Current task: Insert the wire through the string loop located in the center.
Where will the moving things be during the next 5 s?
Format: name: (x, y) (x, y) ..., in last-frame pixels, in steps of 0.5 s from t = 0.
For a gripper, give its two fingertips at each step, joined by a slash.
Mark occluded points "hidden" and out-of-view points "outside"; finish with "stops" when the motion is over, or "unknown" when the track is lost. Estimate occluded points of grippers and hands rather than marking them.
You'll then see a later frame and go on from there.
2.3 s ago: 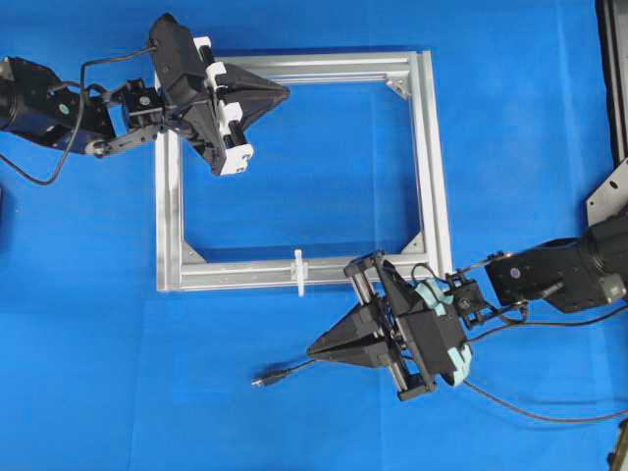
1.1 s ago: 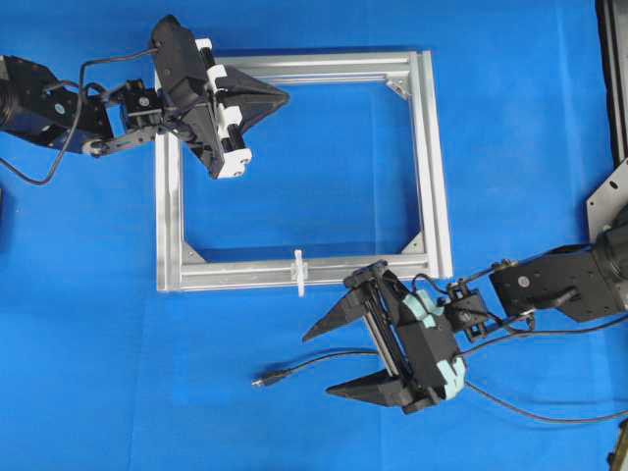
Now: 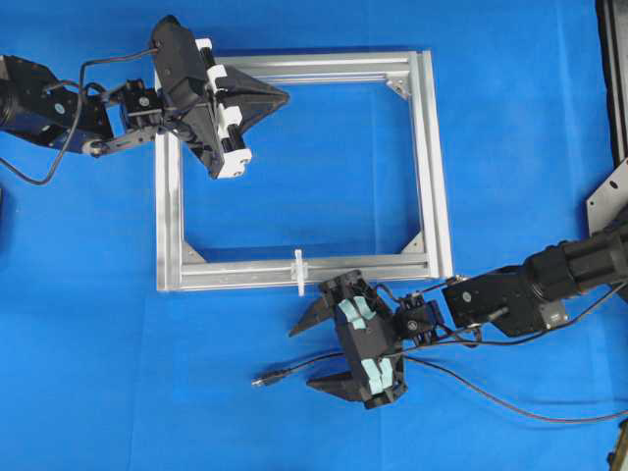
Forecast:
black wire with USB plug: (442, 371) (442, 367) (442, 364) (444, 357) (444, 354) (444, 354) (445, 354) (448, 353) (466, 343) (481, 327) (479, 302)
robot's right gripper: (304, 390)/(289, 336) (295, 367)/(294, 361) (295, 365)/(295, 364) (302, 363)/(301, 361) (304, 361)/(304, 359) (305, 363)/(304, 361) (305, 362)/(305, 360) (306, 362)/(306, 360) (346, 347)/(345, 346) (370, 338)/(369, 336) (359, 285)/(359, 283)

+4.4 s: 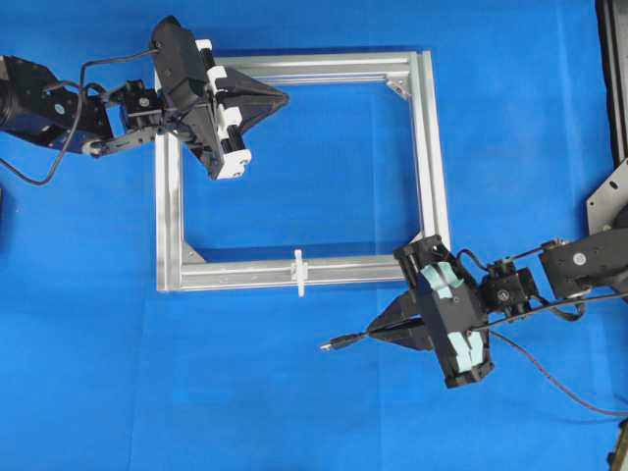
black wire with USB plug: (482, 331) (479, 306) (477, 281) (477, 281) (477, 281) (477, 281) (477, 281) (467, 285) (458, 289) (451, 293) (446, 296)
robot's right gripper: (371, 339)/(370, 337) (360, 294)/(359, 292) (359, 266)/(359, 265) (359, 266)/(359, 264) (359, 266)/(358, 264) (359, 266)/(359, 264) (359, 265)/(359, 264) (358, 266)/(358, 264) (337, 269)/(336, 267) (301, 273)/(301, 271) (301, 274)/(300, 272)

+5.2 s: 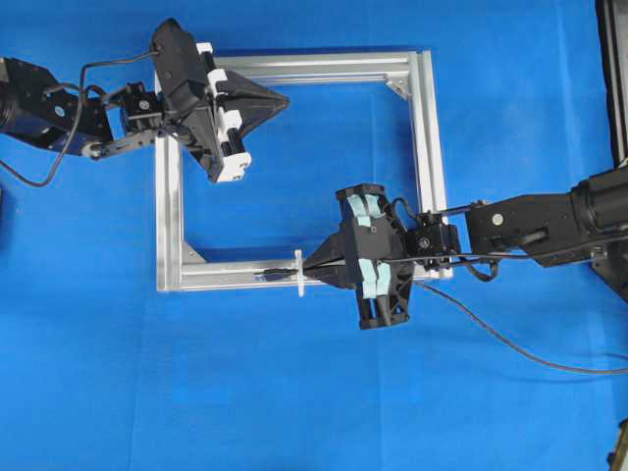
robot's left gripper: (288, 101)/(289, 105) (289, 145)/(290, 150) (286, 242)/(285, 246) (278, 288)/(277, 293) (278, 283)/(275, 300) (283, 259)/(271, 327) (281, 262)/(270, 328) (285, 264)/(274, 329) (285, 263)/(274, 329) (285, 267)/(275, 325) (282, 285)/(280, 297)

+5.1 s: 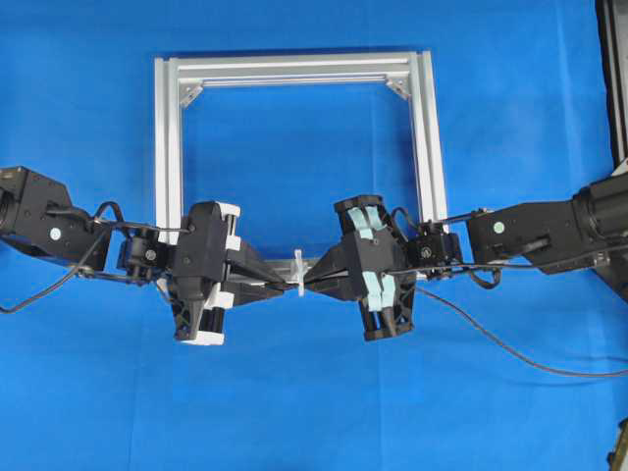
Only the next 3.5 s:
black wire with USB plug: (446, 303) (446, 312) (437, 312) (397, 325) (370, 327) (364, 326) (368, 327) (371, 328)
robot's left gripper: (282, 285)/(280, 297) (282, 286)/(280, 298) (262, 271)/(260, 283) (190, 257)/(188, 269) (128, 256)/(125, 268) (115, 257)/(112, 268) (120, 232)/(106, 294) (126, 232)/(111, 293)
robot's right gripper: (301, 283)/(301, 281) (306, 306)/(301, 249) (308, 311)/(301, 246) (309, 316)/(301, 250) (315, 327)/(305, 259) (316, 330)/(306, 261) (317, 330)/(306, 261) (321, 328)/(311, 257)

